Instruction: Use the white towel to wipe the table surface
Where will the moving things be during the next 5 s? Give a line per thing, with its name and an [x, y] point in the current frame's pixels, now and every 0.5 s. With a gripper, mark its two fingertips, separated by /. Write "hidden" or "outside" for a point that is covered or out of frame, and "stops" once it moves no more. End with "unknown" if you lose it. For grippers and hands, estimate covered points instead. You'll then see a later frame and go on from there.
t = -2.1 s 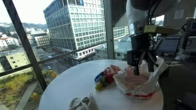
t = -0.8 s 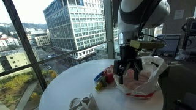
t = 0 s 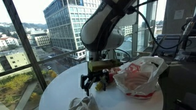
white towel: [83, 105] [83, 105] [83, 105] [87, 103] [92, 101] [97, 96] [101, 97] [102, 98] [101, 96] [101, 89] [100, 81]
multicolored plush toy: [107, 77] [107, 77] [107, 77] hidden hidden hidden hidden hidden [108, 76] [110, 73] [113, 71]
gripper: [104, 90]/[89, 95] [100, 106]/outside [90, 109]/outside outside [93, 101]/[91, 102] [101, 93]/[99, 94] [106, 96]/[104, 96] [109, 96]/[103, 98] [105, 96]/[103, 96] [102, 85]/[101, 85] [102, 75]/[101, 75]

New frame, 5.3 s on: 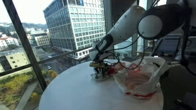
white towel: [100, 76] [98, 80] [97, 83] [96, 88] [95, 95] [88, 98] [81, 101] [80, 94] [84, 83] [90, 77] [94, 76]
gripper: [103, 76]/[102, 76] [102, 80]/[100, 80] [100, 83]/[99, 84] [99, 87]/[97, 88] [99, 94]/[98, 95] [95, 98]/[94, 100] [85, 103]/[83, 104] [78, 97]/[76, 98] [83, 82]/[81, 82] [94, 76]/[92, 76] [98, 76]/[97, 76]

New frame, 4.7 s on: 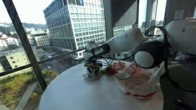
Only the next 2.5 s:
white towel: [92, 75] [95, 76] [95, 77] [95, 79] [92, 80] [92, 79]
gripper: [95, 76]/[94, 76] [99, 76]/[97, 76] [98, 76]/[97, 77] [103, 80]/[96, 82] [100, 76]/[91, 78] [98, 68]/[89, 69]

